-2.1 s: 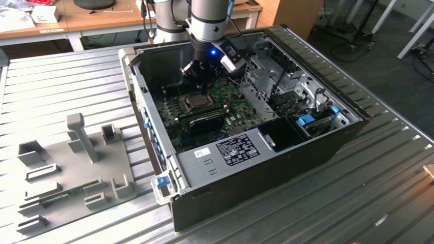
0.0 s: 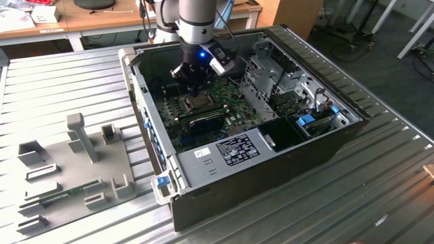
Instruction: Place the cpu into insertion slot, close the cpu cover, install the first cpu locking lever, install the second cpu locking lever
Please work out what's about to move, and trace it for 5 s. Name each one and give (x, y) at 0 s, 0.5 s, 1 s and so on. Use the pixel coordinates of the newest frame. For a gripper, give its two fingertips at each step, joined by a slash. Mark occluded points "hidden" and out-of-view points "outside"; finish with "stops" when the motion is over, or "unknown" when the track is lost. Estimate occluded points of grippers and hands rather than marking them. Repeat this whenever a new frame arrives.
gripper: (194, 94)/(194, 94) (192, 95)/(192, 95) (191, 97)/(191, 97) (191, 97)/(191, 97) (190, 98)/(190, 98) stops

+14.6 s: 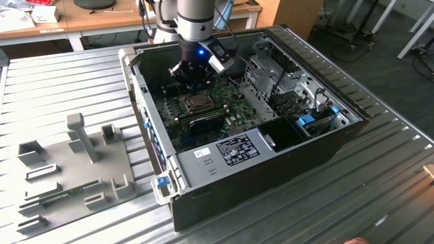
gripper: (194, 93)/(194, 93) (191, 94)/(191, 94) (191, 94)/(191, 94) (191, 92)/(191, 92) (191, 90)/(191, 90) (189, 91)/(189, 91) (183, 92)/(183, 92) (180, 93)/(180, 93) (179, 93)/(179, 93) (178, 90)/(178, 90) (176, 90)/(176, 90)

